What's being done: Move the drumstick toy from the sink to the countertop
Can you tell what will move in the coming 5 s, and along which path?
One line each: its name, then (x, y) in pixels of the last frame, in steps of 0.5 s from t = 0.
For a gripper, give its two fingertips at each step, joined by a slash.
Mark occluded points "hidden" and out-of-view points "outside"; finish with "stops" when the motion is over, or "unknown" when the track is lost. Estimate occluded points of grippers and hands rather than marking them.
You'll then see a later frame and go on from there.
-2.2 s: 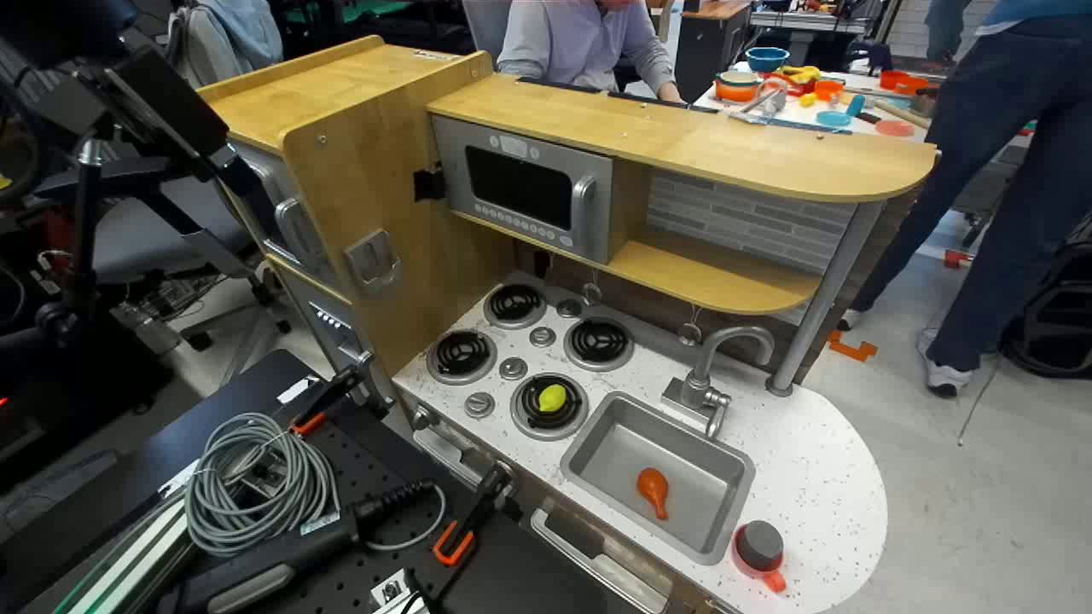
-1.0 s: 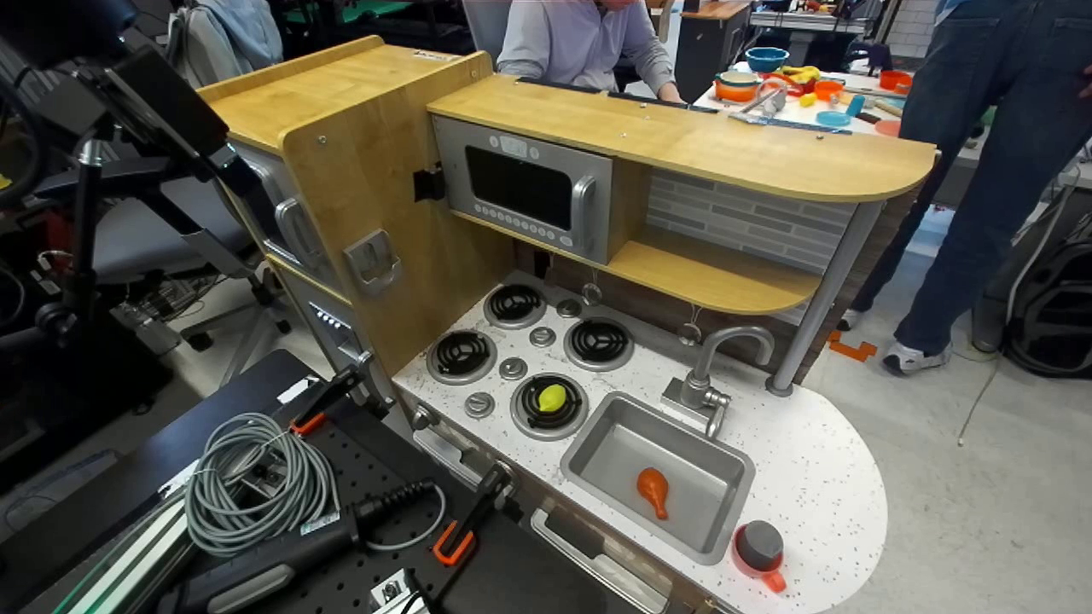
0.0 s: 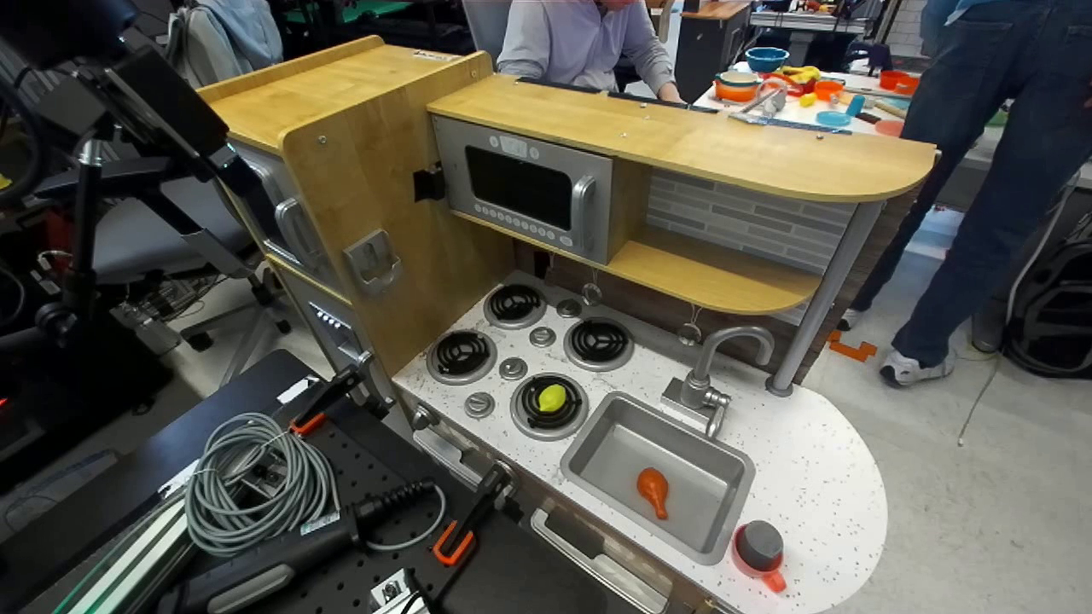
gripper: (251, 186)/(215, 175) (251, 186)/(215, 175) (251, 188)/(215, 178) (238, 212)/(205, 202) (402, 309)/(350, 286) (508, 397)/(446, 355) (604, 450)/(538, 399) (648, 482)/(584, 431) (704, 498)/(640, 451) (715, 506)/(654, 468) (706, 498)/(649, 468)

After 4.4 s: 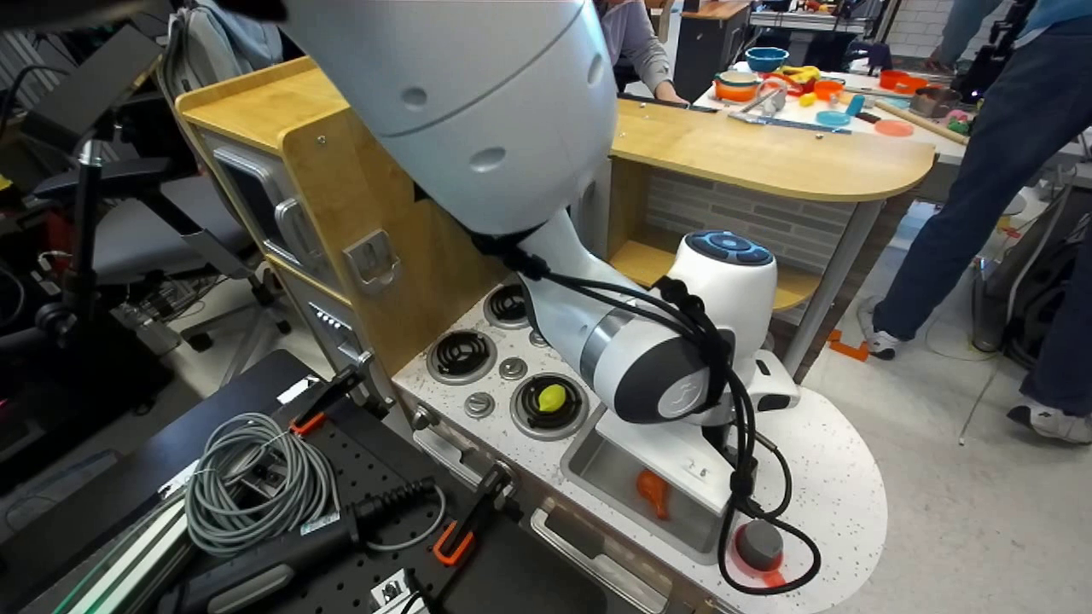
orange-brown drumstick toy: (653, 491) (653, 491) (653, 491) (653, 491) (653, 491) (653, 491) (652, 488) (648, 479) (638, 460) (633, 449) hidden
gripper: (714, 505)/(653, 465) (710, 499)/(652, 468) (689, 492)/(636, 463) (678, 494)/(626, 466) (671, 508)/(621, 479) (678, 512)/(628, 482) (671, 508)/(639, 489) (655, 498)/(645, 493) (644, 479)/(634, 474) (640, 471)/(629, 466) (690, 477)/(678, 470)

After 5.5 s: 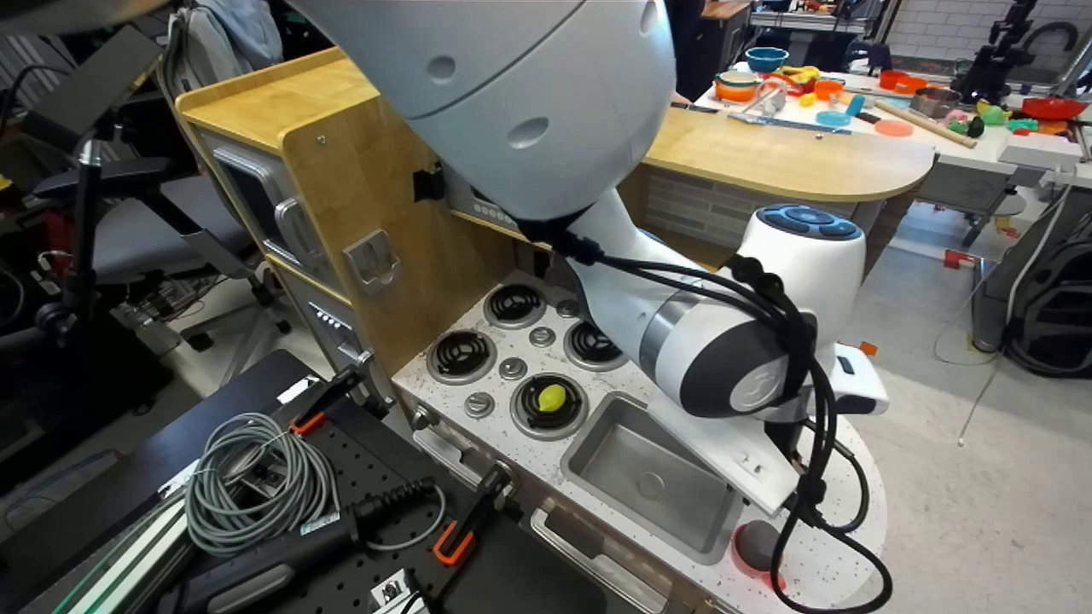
orange-brown drumstick toy: hidden hidden (866, 499) (863, 519) (853, 548) (840, 562) stops
gripper: (751, 498)/(738, 488) (791, 513)/(778, 501) (815, 527)/(803, 514) (815, 541)/(804, 528) (821, 568)/(809, 554) (814, 581)/(803, 567) (821, 591)/(802, 567) (842, 560)/(793, 506) (813, 496)/(764, 440) (777, 453)/(721, 401) (705, 441)/(643, 394)

